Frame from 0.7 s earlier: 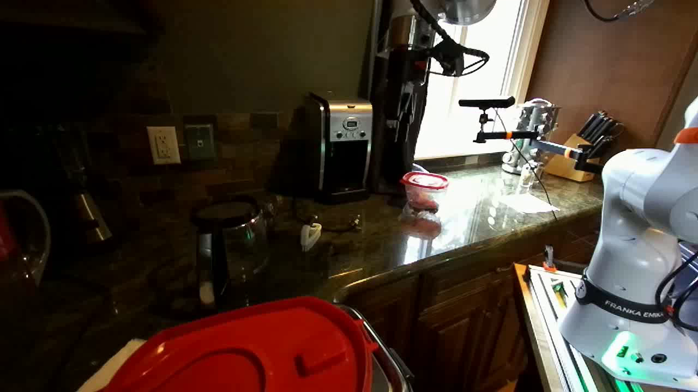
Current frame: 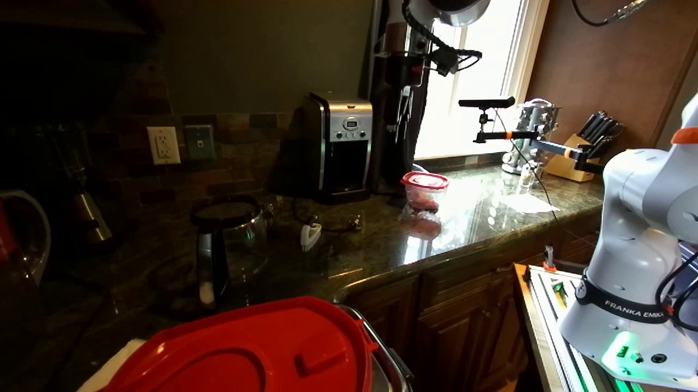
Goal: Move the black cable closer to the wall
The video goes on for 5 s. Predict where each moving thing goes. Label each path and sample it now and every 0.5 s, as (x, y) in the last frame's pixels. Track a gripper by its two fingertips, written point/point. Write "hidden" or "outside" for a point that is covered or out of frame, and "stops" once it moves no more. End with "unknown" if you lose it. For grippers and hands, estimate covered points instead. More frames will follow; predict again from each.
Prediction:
gripper: (399, 138)/(391, 144) (385, 150)/(383, 157) (379, 148)/(380, 155) (369, 164)/(383, 171) (363, 189)/(380, 193) (361, 191)/(378, 196) (345, 202)/(364, 211) (343, 216)/(366, 226) (344, 214)/(366, 224) (346, 219)/(359, 226) (349, 224)/(354, 226)

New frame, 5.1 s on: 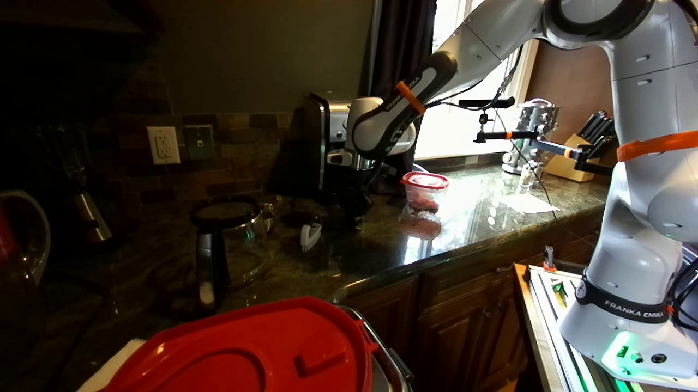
black power cable: (325, 224) (313, 193) (286, 171) (270, 161) (254, 156) (252, 159) (250, 167) (247, 176) (248, 184) (251, 192) (253, 198)
gripper: (349, 223)/(354, 226) (329, 199)/(335, 203) (301, 161)/(305, 166) (284, 151)/(287, 157) (248, 141)/(248, 146) (253, 140)/(252, 145) (259, 156)/(256, 159) (247, 166)/(241, 171) (246, 144)/(230, 156) (251, 121)/(241, 136) (250, 119)/(241, 133)

